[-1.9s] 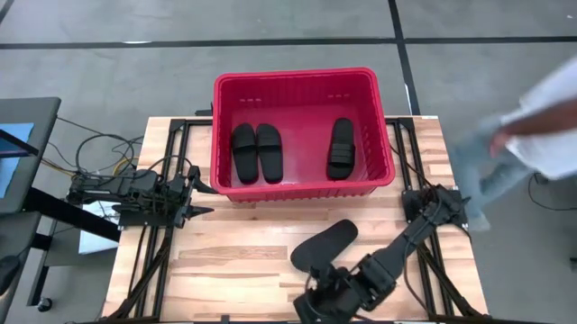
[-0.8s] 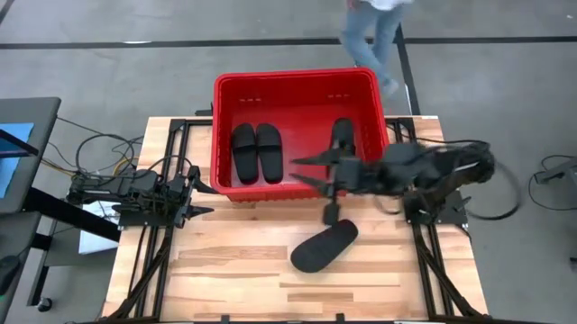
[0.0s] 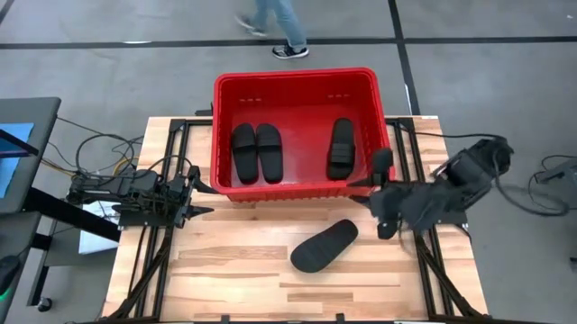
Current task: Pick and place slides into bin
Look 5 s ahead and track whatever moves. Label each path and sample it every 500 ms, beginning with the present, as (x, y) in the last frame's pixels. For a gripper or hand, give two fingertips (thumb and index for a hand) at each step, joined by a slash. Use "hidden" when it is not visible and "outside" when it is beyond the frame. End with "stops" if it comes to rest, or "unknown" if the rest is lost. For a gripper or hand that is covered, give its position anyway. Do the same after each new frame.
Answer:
robot's right gripper: (350, 197)/(349, 187) (348, 225)/(347, 206) (315, 269)/(315, 250) (307, 290)/(308, 272) (311, 288)/(310, 271) (307, 280)/(307, 263) (308, 280)/(308, 263) (310, 272)/(310, 257) (308, 267)/(308, 254) (308, 272)/(308, 272) (310, 265)/(310, 265)

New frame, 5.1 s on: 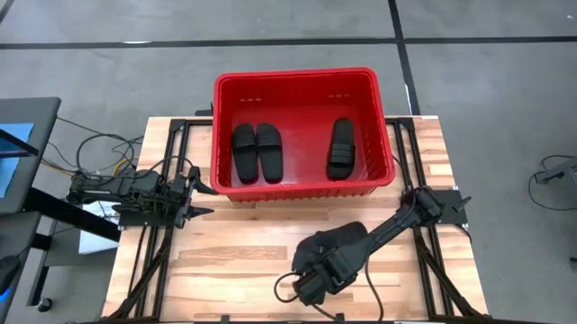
robot's right gripper: (310, 264)/(310, 264) (313, 282)/(314, 275) (315, 291)/(319, 272) (284, 302)/(296, 292) (289, 288)/(300, 286) (259, 274)/(271, 274) (263, 264)/(275, 263) (311, 262)/(322, 252) (292, 284)/(302, 278) (301, 277)/(312, 270) (320, 278)/(330, 275)

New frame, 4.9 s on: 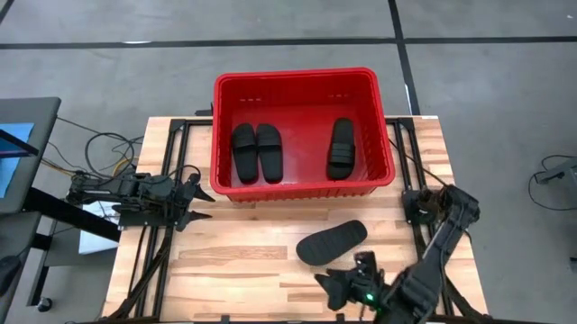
robot's right gripper: (316, 274)/(326, 270) (315, 282)/(322, 278) (321, 286)/(323, 284) (290, 282)/(294, 283) (284, 286)/(288, 288) (278, 284)/(284, 287) (287, 281)/(298, 283) (289, 275)/(301, 277) (289, 292)/(302, 289) (290, 279)/(300, 262) (329, 275)/(335, 256)

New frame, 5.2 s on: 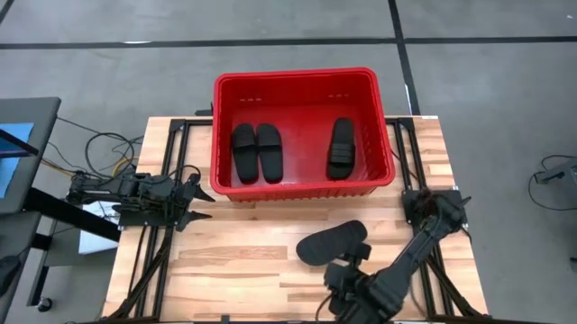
robot's right gripper: (331, 276)/(337, 257) (315, 281)/(322, 263) (288, 287)/(295, 268) (295, 247)/(305, 232) (296, 261)/(306, 246) (306, 281)/(314, 264) (306, 280)/(312, 263) (311, 282)/(312, 266) stops

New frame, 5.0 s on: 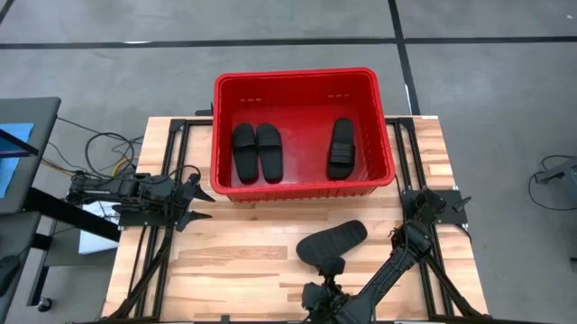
black slide sandal: (331, 243) (331, 243) (331, 243) (331, 242) (334, 239) (340, 238) stops
passerby's hand: outside outside outside outside outside (303, 28)/(289, 29) (383, 55)/(367, 57) outside outside outside outside
robot's right gripper: (312, 282)/(316, 265) (312, 282)/(316, 265) (312, 281)/(314, 264) (311, 274)/(313, 258) (307, 253)/(311, 239) (305, 251)/(305, 251) (311, 257)/(311, 257) (304, 267)/(305, 265) (300, 270)/(310, 256) (296, 260)/(308, 248) (303, 263)/(316, 253)

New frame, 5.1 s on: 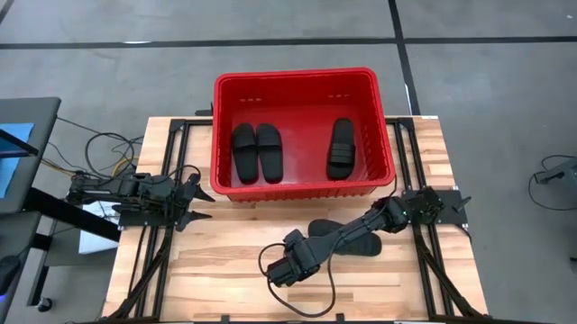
robot's right gripper: (302, 264)/(316, 253) (301, 260)/(314, 249) (296, 248)/(312, 242) (294, 241)/(310, 236) (293, 238)/(309, 232) (299, 235)/(302, 234) (320, 277)/(320, 277) (359, 288)/(359, 288) (361, 273)/(361, 273) (347, 269)/(348, 269) (349, 271)/(356, 265)

